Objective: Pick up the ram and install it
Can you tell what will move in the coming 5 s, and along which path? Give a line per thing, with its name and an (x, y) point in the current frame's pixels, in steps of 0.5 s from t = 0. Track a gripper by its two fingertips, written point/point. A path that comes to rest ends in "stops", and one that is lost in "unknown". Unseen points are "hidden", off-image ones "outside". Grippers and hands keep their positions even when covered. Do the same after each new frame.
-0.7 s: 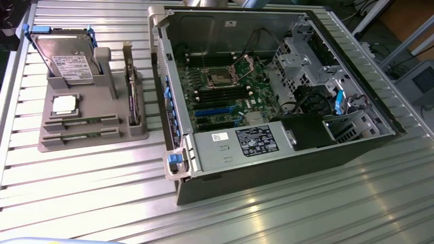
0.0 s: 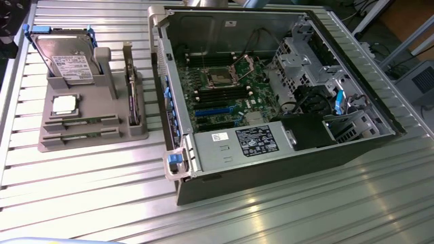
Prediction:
black robot gripper: (7, 58)/(16, 50) (7, 61)/(15, 54) (9, 64)/(16, 57) (12, 66)/(20, 58) (16, 67)/(24, 60) (19, 69)/(27, 61) (23, 70)/(32, 63) (27, 72)/(35, 65) (31, 75)/(39, 67) (37, 77)/(45, 69) (43, 78)/(51, 70)

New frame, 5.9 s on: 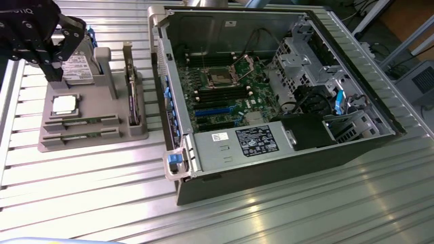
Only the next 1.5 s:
black robot gripper: (55, 81)/(61, 74) (59, 84)/(65, 76) (62, 87)/(68, 79) (64, 88)/(71, 80)

